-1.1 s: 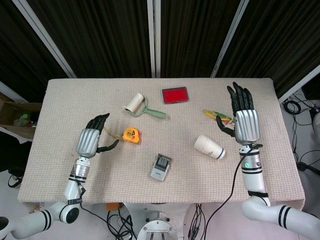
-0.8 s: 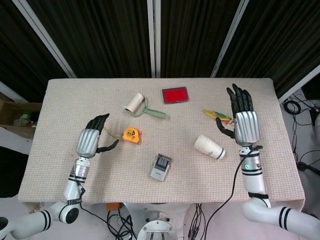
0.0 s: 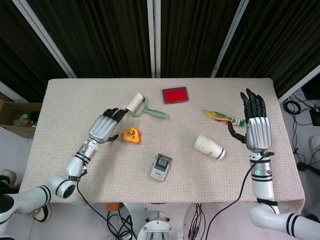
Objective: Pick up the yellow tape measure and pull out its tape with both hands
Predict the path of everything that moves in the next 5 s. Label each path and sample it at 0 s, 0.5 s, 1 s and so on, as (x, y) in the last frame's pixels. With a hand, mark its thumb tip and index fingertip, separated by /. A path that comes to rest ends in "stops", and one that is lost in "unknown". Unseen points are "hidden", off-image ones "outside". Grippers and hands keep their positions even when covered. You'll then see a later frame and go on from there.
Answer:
yellow tape measure: (131, 135) (131, 135) (131, 135) (131, 135) (132, 132) (136, 125) (142, 116) (153, 119) (155, 122) stops
left robot hand: (118, 136)/(127, 110) (125, 144)/(138, 120) (128, 142)/(139, 123) (128, 142)/(138, 126) (130, 139)/(137, 124) (135, 134)/(138, 116) (143, 125)/(139, 106) (154, 128)/(150, 109) (156, 131)/(153, 112) stops
right robot hand: (229, 122)/(241, 93) (230, 123)/(242, 95) (230, 124)/(242, 96) (229, 125)/(241, 97) (227, 126)/(238, 97) (224, 127)/(234, 98) (194, 132)/(198, 104) (170, 128)/(169, 111) (165, 127)/(165, 117) (166, 126)/(165, 119) (165, 128)/(163, 120)

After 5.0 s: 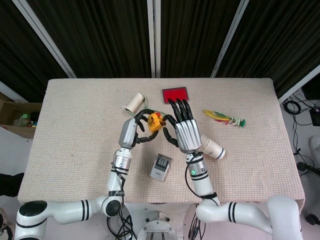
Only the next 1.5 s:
yellow tape measure: (155, 122) (157, 125) (157, 126) (150, 129)
left robot hand: (158, 131)/(154, 112) (159, 133)/(156, 115) (159, 135)/(156, 116) (151, 137)/(149, 118)
right robot hand: (165, 128)/(163, 120) (165, 125)/(166, 123) (166, 125)/(167, 123) (177, 117)/(178, 114)

